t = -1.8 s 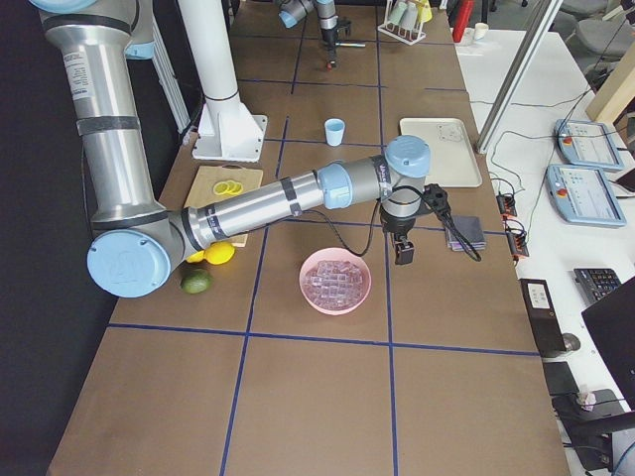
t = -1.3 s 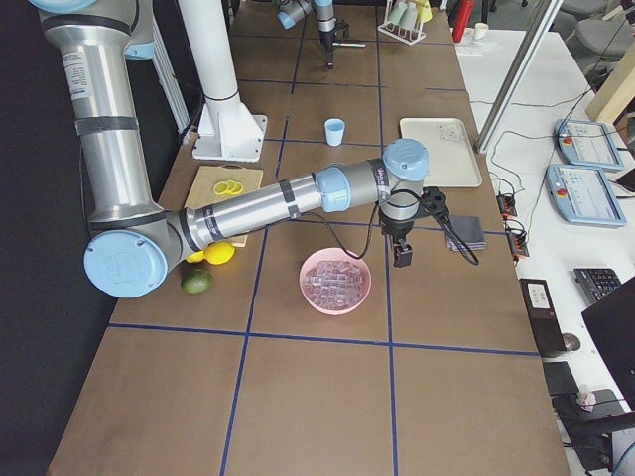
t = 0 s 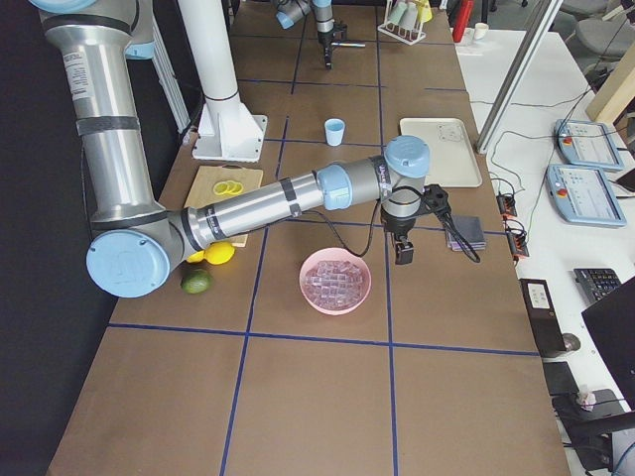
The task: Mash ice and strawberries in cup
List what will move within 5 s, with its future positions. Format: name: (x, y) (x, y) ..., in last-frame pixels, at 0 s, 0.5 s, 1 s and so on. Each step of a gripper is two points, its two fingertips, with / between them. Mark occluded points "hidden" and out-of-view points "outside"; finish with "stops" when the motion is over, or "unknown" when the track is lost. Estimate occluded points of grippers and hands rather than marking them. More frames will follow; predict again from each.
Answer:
red strawberry: (328, 65) (332, 63) (336, 63) (347, 83) (351, 100) (343, 110) (336, 118) hidden hidden hidden hidden
robot's left gripper: (330, 66)/(329, 70) (328, 60)/(328, 63) (337, 60)/(337, 64) (351, 76)/(353, 79) (352, 102)/(354, 105) (340, 112)/(342, 116) (337, 114)/(338, 118) (336, 112)/(340, 120) (341, 105)/(345, 116) (354, 81)/(356, 91) (361, 48)/(360, 58)
robot's right gripper: (388, 233)/(399, 262) (384, 238)/(394, 268) (378, 264)/(388, 296) (363, 295)/(374, 330) (357, 302)/(368, 337) (358, 302)/(368, 337) (358, 302)/(369, 337) (358, 302)/(369, 337) (359, 302)/(370, 337) (362, 299)/(370, 334) (355, 306)/(362, 342)

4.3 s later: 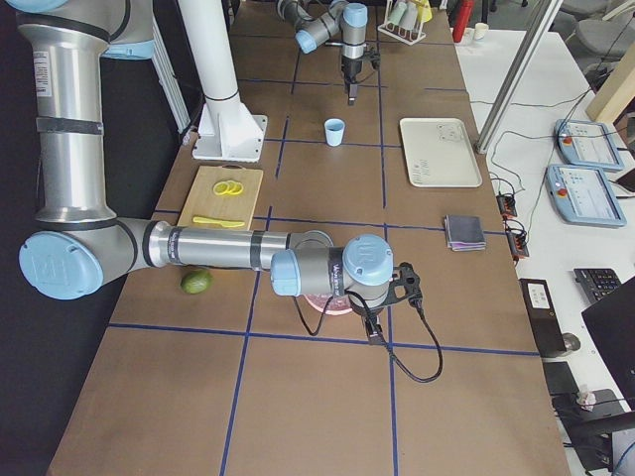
robot's left gripper: (349, 92)/(353, 103) (359, 61)/(360, 71) (364, 30)/(360, 39) (361, 30)/(358, 39) (357, 35)/(357, 44) (355, 38)/(355, 46) (353, 41)/(352, 50) (352, 43)/(352, 51) (351, 47)/(351, 50) (357, 40)/(356, 43) (367, 32)/(365, 35)
robot's right gripper: (362, 299)/(371, 334) (357, 303)/(365, 339) (354, 307)/(361, 343) (355, 306)/(362, 342) (355, 306)/(363, 342) (356, 306)/(363, 342) (356, 306)/(364, 342) (357, 305)/(365, 341) (358, 305)/(366, 340) (358, 304)/(366, 340) (359, 299)/(367, 335)

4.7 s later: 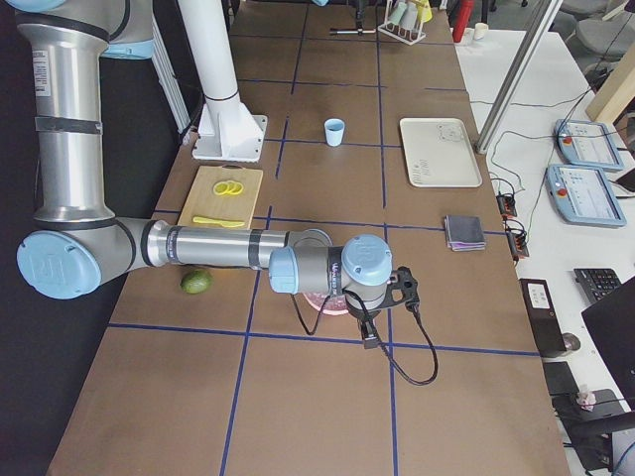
steel muddler with black tip: (352, 31) (352, 38) (352, 45) (350, 54) (345, 64) (341, 73) (341, 81) (344, 88) (346, 95) (345, 100) (343, 103)
robot's left gripper: (361, 34)/(360, 37) (369, 33)/(367, 36) (368, 41)/(365, 44) (363, 41)/(359, 43) (363, 58)/(359, 59) (356, 64)/(352, 66) (347, 70)/(343, 72) (352, 79)/(348, 81) (358, 83)/(354, 86) (356, 89)/(353, 91) (355, 91)/(351, 93)

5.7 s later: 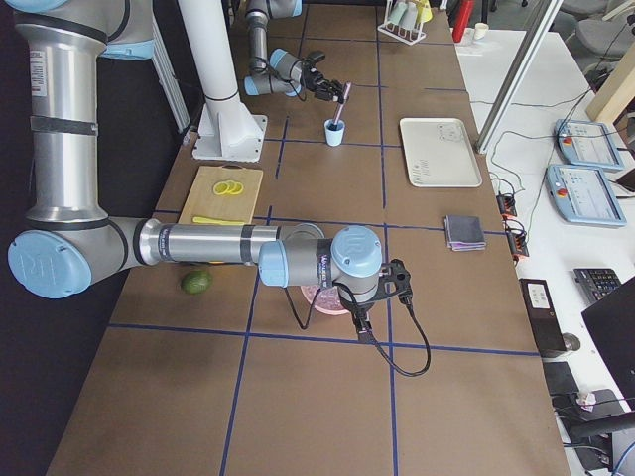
steel muddler with black tip: (340, 109) (339, 111) (340, 103) (351, 91) (364, 77) (377, 64) (370, 48) (363, 38) (356, 37) (349, 37) (346, 39)
robot's left gripper: (351, 97)/(347, 99) (351, 99)/(347, 102) (351, 95)/(347, 97) (361, 74)/(357, 75) (384, 57)/(380, 57) (390, 58)/(387, 58) (380, 49)/(379, 48) (372, 36)/(373, 36) (362, 40)/(363, 42) (354, 40)/(354, 42) (353, 41)/(352, 44)

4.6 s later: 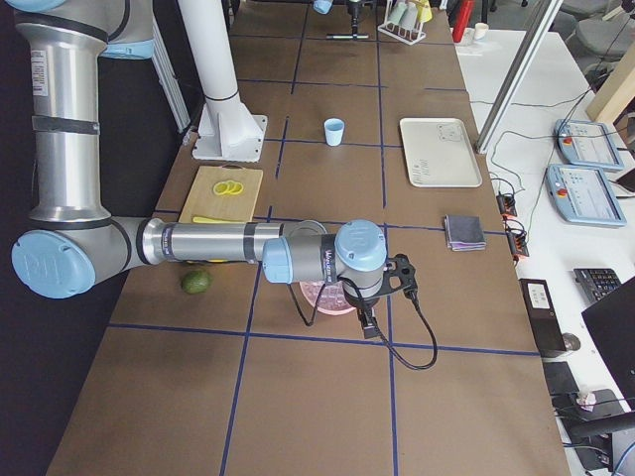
robot's left gripper: (354, 40)/(354, 42) (352, 41)/(352, 44) (351, 43)/(351, 47) (352, 39)/(350, 48) (355, 24)/(352, 31) outside outside stops
robot's right gripper: (359, 294)/(368, 329) (360, 293)/(369, 329) (360, 293)/(369, 329) (360, 292)/(370, 327) (360, 293)/(369, 328) (358, 294)/(366, 330) (357, 296)/(364, 332) (355, 296)/(361, 332) (352, 297)/(357, 334) (349, 303)/(353, 340) (347, 310)/(351, 347)

